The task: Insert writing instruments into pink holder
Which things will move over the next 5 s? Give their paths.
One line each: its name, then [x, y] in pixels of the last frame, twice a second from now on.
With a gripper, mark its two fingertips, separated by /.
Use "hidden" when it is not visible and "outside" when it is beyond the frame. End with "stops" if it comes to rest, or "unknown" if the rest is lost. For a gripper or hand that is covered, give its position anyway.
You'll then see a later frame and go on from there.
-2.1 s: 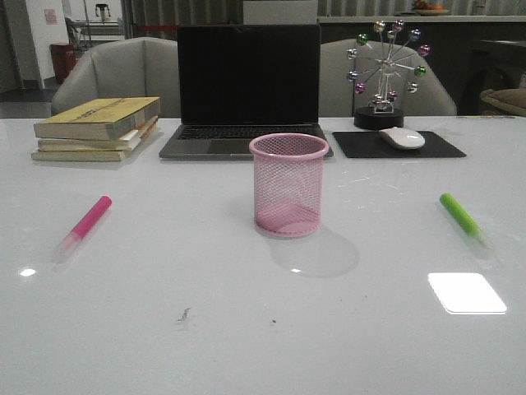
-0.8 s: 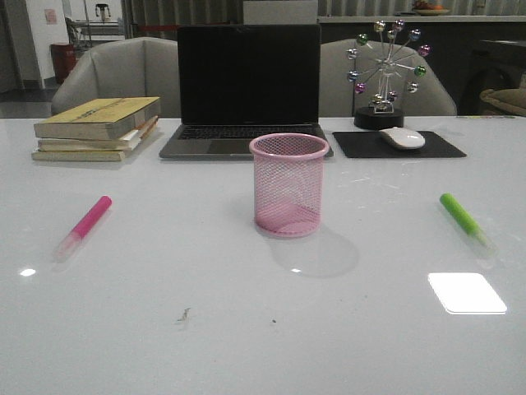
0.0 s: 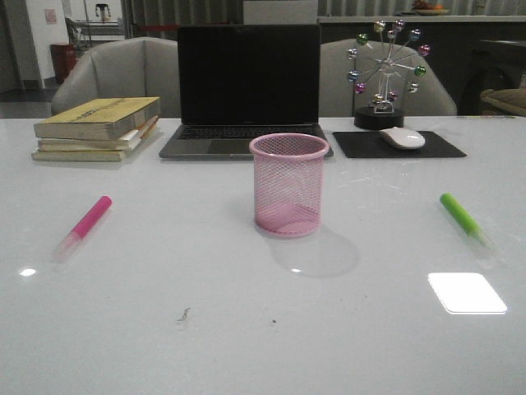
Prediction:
green highlighter pen: [466, 221] [466, 221] [466, 221] [466, 221] [466, 221] [466, 221] [466, 221] [466, 221] [469, 222] [474, 223] [483, 220]
robot's right gripper: outside outside outside outside outside [477, 106]/[518, 107] [446, 178]/[481, 179] [438, 193]/[471, 193] [437, 210]/[470, 210] [439, 217]/[470, 216] [445, 218]/[467, 217]

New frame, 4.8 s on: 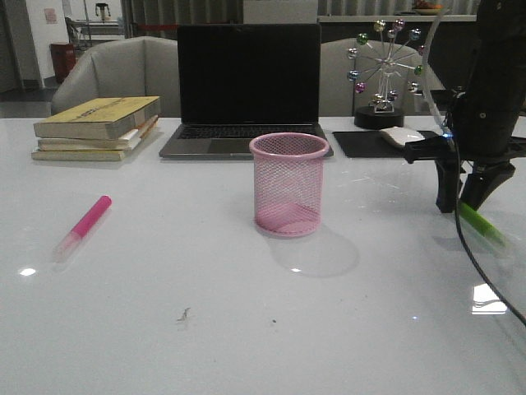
green highlighter pen: [482, 225] [484, 212] [463, 42] [346, 60] [290, 107] [284, 158] [282, 171] stops
robot's left gripper: outside outside outside outside outside outside outside outside outside outside outside/[11, 47]
robot's right gripper: [445, 218]/[467, 218] [445, 199]/[467, 200] [433, 12]/[457, 13] outside [272, 69]/[292, 69] [271, 90]/[295, 89] [324, 9]/[351, 10] outside outside outside outside

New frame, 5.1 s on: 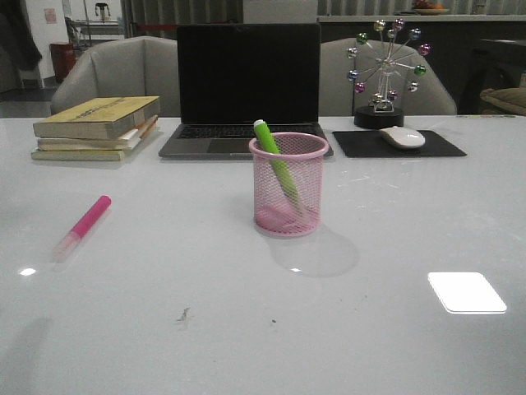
pink highlighter pen: [83, 227] [83, 227] [83, 227] [85, 230] [76, 232] [96, 210] [179, 66] [259, 13] [309, 64] [305, 105] [299, 140]
robot's left gripper: outside/[25, 67] [67, 149]/[95, 148] [84, 200]/[111, 200] [94, 216]/[120, 216] [98, 217]/[113, 217] [116, 199]/[130, 197] [191, 25]/[204, 24] outside [318, 29]/[334, 26] [317, 70]/[333, 69] [310, 90]/[344, 89]

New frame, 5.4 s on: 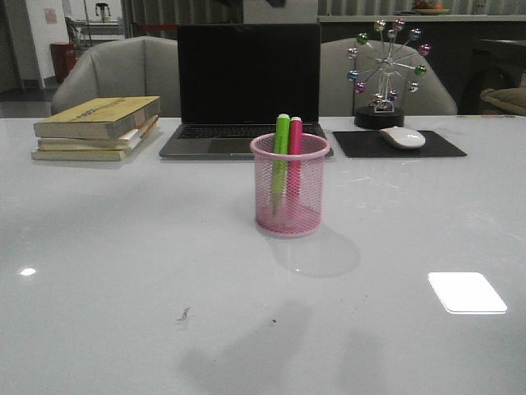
robot's left gripper: [253, 2]/[287, 0] outside outside outside stops

